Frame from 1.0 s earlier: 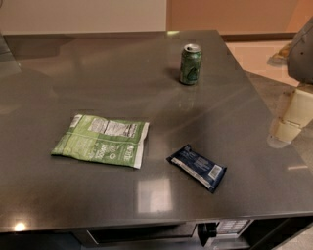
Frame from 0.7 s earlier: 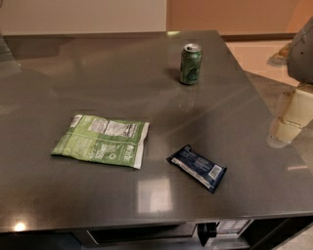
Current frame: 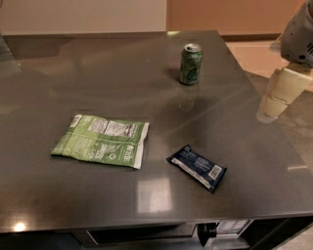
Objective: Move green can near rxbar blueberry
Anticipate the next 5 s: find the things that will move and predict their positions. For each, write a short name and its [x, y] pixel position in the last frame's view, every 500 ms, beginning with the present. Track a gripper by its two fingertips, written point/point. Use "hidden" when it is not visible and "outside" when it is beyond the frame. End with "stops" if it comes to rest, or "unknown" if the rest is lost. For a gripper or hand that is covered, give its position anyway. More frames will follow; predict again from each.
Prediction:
robot gripper: [265, 118]/[272, 48] [247, 101]/[259, 47] [230, 84]/[245, 46] [212, 74]/[229, 47] [199, 75]/[215, 51] [190, 73]/[205, 52] [184, 70]/[199, 50] [181, 68]/[196, 49] [183, 63]/[191, 54] [185, 63]/[192, 53] [186, 66]/[194, 55]

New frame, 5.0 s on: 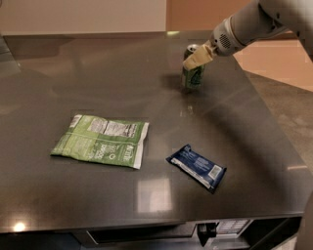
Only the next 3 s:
green soda can: [193, 67] [200, 78] [206, 89] [211, 101] [212, 115] [213, 123] [214, 131]
robot gripper: [186, 66]/[194, 55] [193, 78]/[200, 66] [199, 90]/[207, 76] [203, 103]/[211, 87] [203, 117]/[211, 100] [204, 126]/[213, 107] [205, 135]/[214, 115]

